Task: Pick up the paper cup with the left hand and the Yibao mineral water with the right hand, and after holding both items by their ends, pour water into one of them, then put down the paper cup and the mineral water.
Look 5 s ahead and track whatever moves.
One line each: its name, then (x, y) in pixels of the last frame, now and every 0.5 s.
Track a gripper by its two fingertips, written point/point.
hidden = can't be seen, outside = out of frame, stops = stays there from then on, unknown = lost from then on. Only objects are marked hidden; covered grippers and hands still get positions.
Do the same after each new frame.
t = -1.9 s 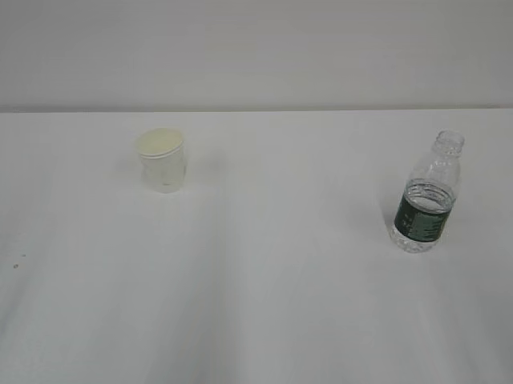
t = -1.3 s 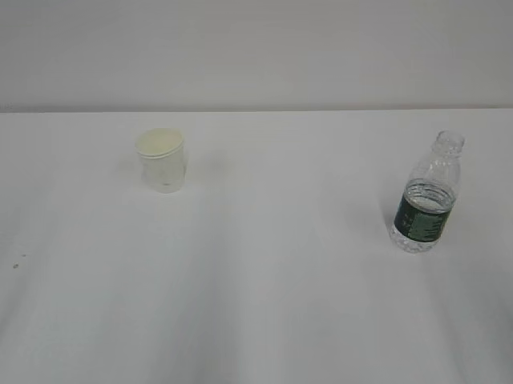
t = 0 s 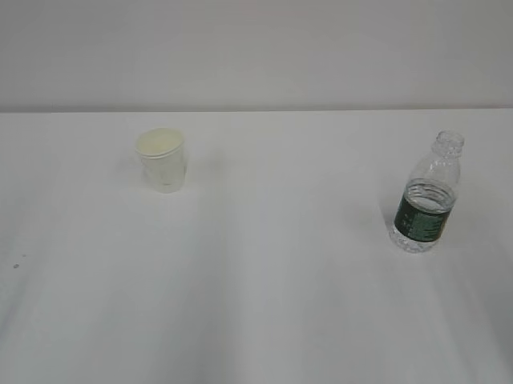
robot's left gripper: outside outside outside outside outside outside outside outside outside outside/(2, 204) outside/(4, 246)
robot's right gripper: outside outside (479, 186)/outside (508, 197)/outside outside outside outside (463, 230)/outside (456, 251)/(507, 242) (455, 257)/(506, 248) (455, 256)/(506, 247)

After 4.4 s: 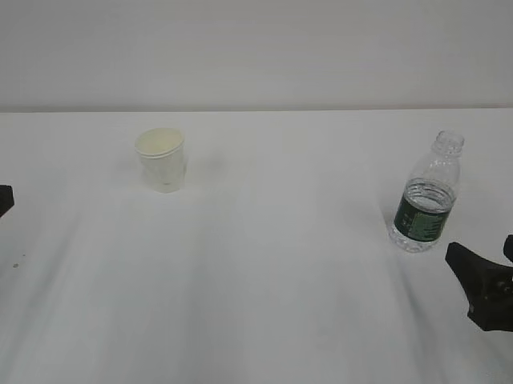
robot's left gripper: outside/(3, 185) outside/(6, 242) outside/(21, 242) (5, 268)/(47, 272) stops
robot's right gripper: (455, 257)/(506, 248) (455, 256)/(506, 247) (455, 255)/(506, 247) (458, 254)/(510, 247) (461, 255)/(511, 248) (449, 254)/(499, 247) (438, 242)/(488, 237) (426, 240)/(474, 235) (416, 234)/(463, 228) (409, 233)/(455, 228) (402, 229)/(447, 225)

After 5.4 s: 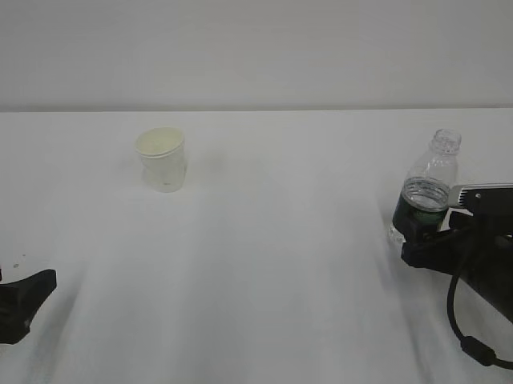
robot's right gripper: (404, 227)/(449, 224) (401, 216)/(446, 213) (397, 205)/(441, 202) (396, 208)/(440, 205) (395, 214)/(439, 211) (391, 226)/(433, 222) (391, 219)/(433, 216) (388, 212)/(430, 209) (385, 213)/(427, 211) (382, 211)/(423, 208) (385, 211)/(421, 209)

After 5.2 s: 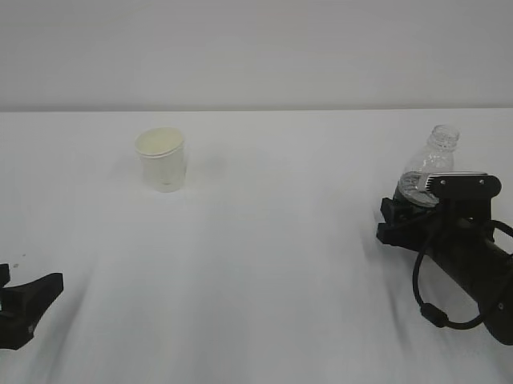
clear water bottle with green label: (422, 189) (422, 190) (423, 177) (425, 163) (429, 149) (437, 132) (445, 115) (449, 106) stops
robot's left gripper: (13, 271)/(56, 277) (13, 271)/(56, 277) (13, 271)/(56, 277) (13, 271)/(56, 277) (13, 271)/(56, 277) (16, 272)/(59, 278) (21, 254)/(64, 259) (38, 189)/(81, 194) (73, 176)/(113, 187) (87, 176)/(125, 188) (96, 177)/(132, 186)
robot's right gripper: (385, 210)/(421, 208) (386, 213)/(417, 211) (386, 205)/(417, 202) (384, 188)/(416, 184) (386, 181)/(419, 176) (390, 162)/(423, 155) (394, 146)/(429, 137) (397, 140)/(432, 130) (396, 142)/(431, 131) stops

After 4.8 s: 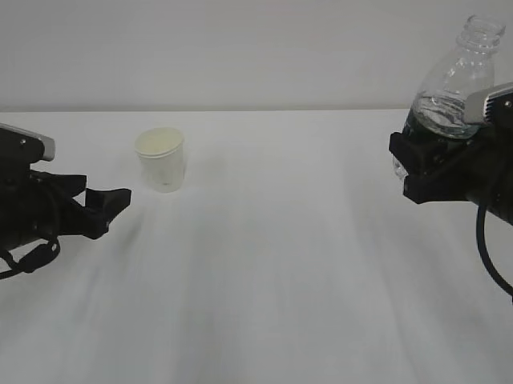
white paper cup: (162, 160) (162, 160) (162, 160) (162, 160) (162, 160) (163, 160) (166, 158) (168, 158) stops
robot's left gripper: (92, 180)/(129, 190) (104, 167)/(140, 174) (114, 161)/(147, 168) (125, 169)/(158, 176) (132, 163)/(164, 170) (144, 160)/(174, 167) (153, 156)/(182, 164) (155, 162)/(184, 171) (161, 164)/(189, 171) (161, 161)/(189, 168) (162, 147)/(190, 155)

